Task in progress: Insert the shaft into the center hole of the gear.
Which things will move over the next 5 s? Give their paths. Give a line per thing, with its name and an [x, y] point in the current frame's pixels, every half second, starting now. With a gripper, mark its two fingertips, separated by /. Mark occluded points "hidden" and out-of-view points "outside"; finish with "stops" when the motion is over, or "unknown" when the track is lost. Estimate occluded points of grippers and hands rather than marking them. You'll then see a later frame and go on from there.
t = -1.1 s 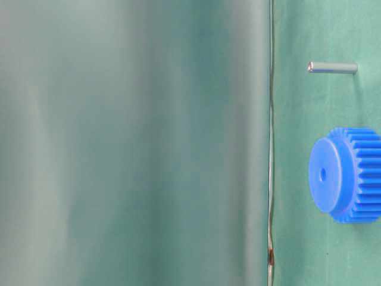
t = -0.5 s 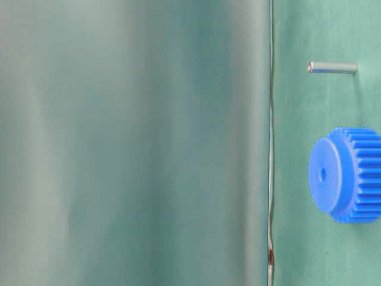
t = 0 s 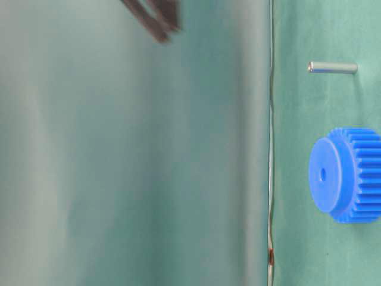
metal shaft: [333, 68] [333, 68] [333, 68] [332, 69] [330, 68] [277, 70] [268, 74] [270, 137] [274, 160] [294, 167] [300, 170]
black robot gripper: [177, 31]/[165, 42] [286, 72]/[262, 75] [329, 73]/[301, 74] [318, 71]/[312, 70] [317, 69]/[311, 69] [262, 71]/[256, 71] [254, 75]/[248, 74] [255, 139]/[250, 139] [258, 162]/[253, 161] [279, 170]/[274, 169] [285, 173]/[280, 171]

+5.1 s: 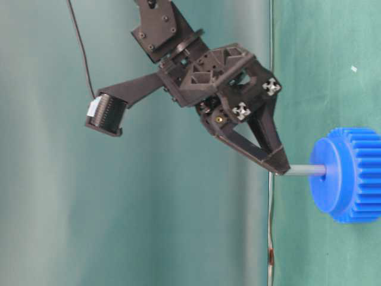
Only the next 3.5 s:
metal shaft: [301, 170] [286, 175] [289, 174] [308, 176] [325, 176] [336, 178] stops
black robot gripper: [286, 173]/[280, 172] [270, 176]/[265, 176] [273, 176]/[268, 175] [292, 181]/[287, 179] [311, 180]/[306, 179] [316, 182]/[309, 180] [303, 184]/[291, 179] [289, 185]/[273, 178]

